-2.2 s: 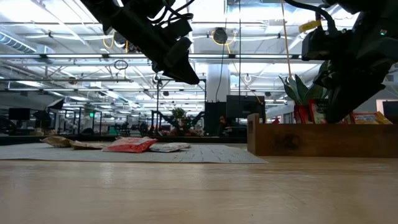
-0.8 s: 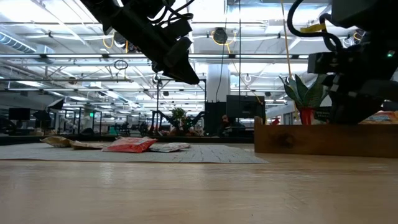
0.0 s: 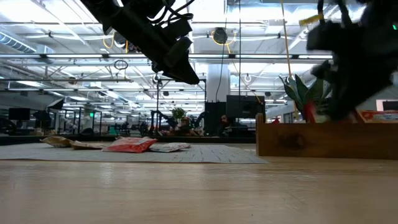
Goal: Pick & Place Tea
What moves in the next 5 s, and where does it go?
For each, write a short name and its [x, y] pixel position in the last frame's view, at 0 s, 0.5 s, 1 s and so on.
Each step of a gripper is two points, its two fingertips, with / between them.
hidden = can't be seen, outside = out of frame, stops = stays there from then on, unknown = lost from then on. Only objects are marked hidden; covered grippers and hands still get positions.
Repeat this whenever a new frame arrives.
red tea packet: [130, 145] [130, 145] [130, 145] [130, 145] [130, 145] [130, 145] [130, 145] [139, 149] [137, 150] [140, 150] [152, 147]
strawberry tea packet: [334, 117] [335, 115] [335, 115] [331, 115] [325, 116] [325, 116] [325, 116] [323, 116] [323, 116] [324, 116] [329, 116]
grey woven placemat: [129, 153] [129, 153] [129, 153] [129, 153] [129, 153] [129, 153] [129, 153] [129, 153] [129, 153] [132, 153] [141, 154]
robot's left gripper: [198, 82]/[202, 82] [198, 82]/[202, 82] [198, 83]/[201, 82] [198, 83]/[201, 82] [194, 87]/[197, 87] [148, 121]/[149, 121] [133, 123]/[127, 128] [128, 149]/[122, 149] [140, 142]/[130, 132] [145, 139]/[131, 141] [147, 165]/[134, 171]
robot's right gripper: [335, 123]/[335, 123] outside outside outside [354, 117]/[354, 117] [303, 70]/[303, 70] [299, 91]/[299, 91] [294, 91]/[294, 91] stops

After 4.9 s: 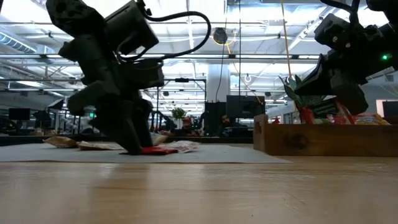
red tea packet: [151, 151] [154, 133] [167, 51] hidden hidden hidden hidden [183, 78] [173, 88] [200, 80] [203, 77]
robot's left gripper: [146, 163]/[133, 169] [143, 166]/[137, 168] [172, 64]/[172, 64] outside outside outside outside [185, 71]/[184, 71] [171, 91]/[171, 92] [193, 82]/[192, 83] [197, 78]/[197, 78]
robot's right gripper: [293, 91]/[293, 91] [293, 91]/[293, 91] [281, 84]/[281, 84] [249, 33]/[249, 33] outside outside [195, 7]/[182, 6] [197, 63]/[191, 60] [198, 69]/[193, 71] [194, 65]/[189, 71] [193, 62]/[189, 66]

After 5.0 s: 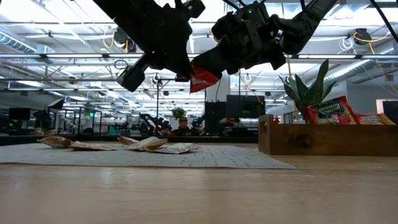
red tea packet: [203, 77] [218, 74] [232, 71] [260, 80] [297, 97] [326, 111] [326, 112] [326, 113] [326, 113] [326, 113] [325, 117]
robot's left gripper: [197, 78]/[197, 78] [204, 68]/[204, 71] [199, 31]/[200, 39] [177, 57]/[179, 61] [182, 58]/[185, 61] stops
robot's right gripper: [193, 62]/[189, 66] [192, 63]/[192, 63] [202, 68]/[202, 68] [278, 36]/[278, 36] [320, 64]/[320, 64] [323, 89]/[323, 89] [329, 99]/[329, 99] [337, 105]/[336, 105] [326, 75]/[325, 74] [290, 22]/[290, 21] [308, 111]/[308, 111]

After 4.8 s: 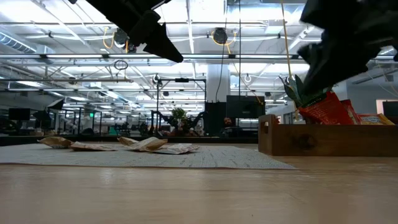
robot's left gripper: [183, 57]/[186, 59] [183, 58]/[186, 59] [183, 58]/[186, 60] [186, 59]/[188, 57] [187, 62]/[189, 61] [181, 85]/[184, 84] [178, 95]/[178, 93] [140, 126]/[146, 126] [117, 139]/[127, 136] [122, 146]/[132, 139] [124, 147]/[133, 141]
robot's right gripper: [299, 94]/[299, 94] [328, 122]/[328, 122] [335, 119]/[335, 119] [317, 74]/[317, 74] [303, 75]/[303, 75] [302, 61]/[302, 61] [306, 62]/[306, 62] [304, 67]/[304, 67] [304, 71]/[304, 71] stops

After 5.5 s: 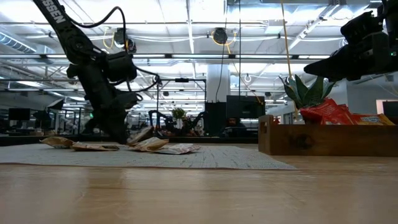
tan tea packet with black label: [141, 136] [164, 105] [189, 73] [193, 72] [197, 74] [219, 71] [240, 69] [258, 77] [271, 102] [281, 122] [281, 123]
robot's left gripper: [129, 145]/[129, 145] [147, 123]/[147, 123] [183, 78]/[183, 78] [184, 79]/[184, 79] [182, 81]/[182, 81] [181, 82]/[181, 82] [181, 85]/[181, 85] [182, 84]/[183, 84] stops
robot's right gripper: [304, 72]/[304, 72] [303, 70]/[303, 70] [274, 77]/[274, 77] [201, 68]/[205, 72] [192, 64]/[195, 69] [196, 75]/[199, 77] [209, 60]/[209, 60] [275, 78]/[275, 78] [284, 105]/[284, 105] [281, 116]/[281, 116] [280, 114]/[280, 114]

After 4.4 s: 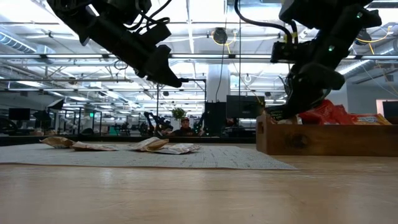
tan tea packet: [58, 142] [58, 142] [58, 142] [58, 142] [58, 142] [59, 142] [64, 141] [63, 143] [64, 142] [146, 65] [186, 68]
robot's left gripper: [184, 85]/[185, 84] [184, 85]/[185, 84] [184, 85]/[185, 84] [145, 121]/[148, 122] [57, 141]/[54, 147] [70, 133]/[56, 143] [68, 146]/[54, 157] [70, 147]/[58, 157] [73, 150]/[73, 150] [147, 71]/[147, 71] [183, 75]/[183, 75]
robot's right gripper: [282, 117]/[282, 117] [280, 114]/[280, 114] [267, 96]/[268, 95] [244, 69]/[245, 68] [248, 87]/[249, 85] [254, 98]/[255, 95] [254, 95]/[255, 93] [254, 95]/[255, 93] [254, 95]/[255, 93] [233, 46]/[233, 52] [201, 50]/[200, 57]

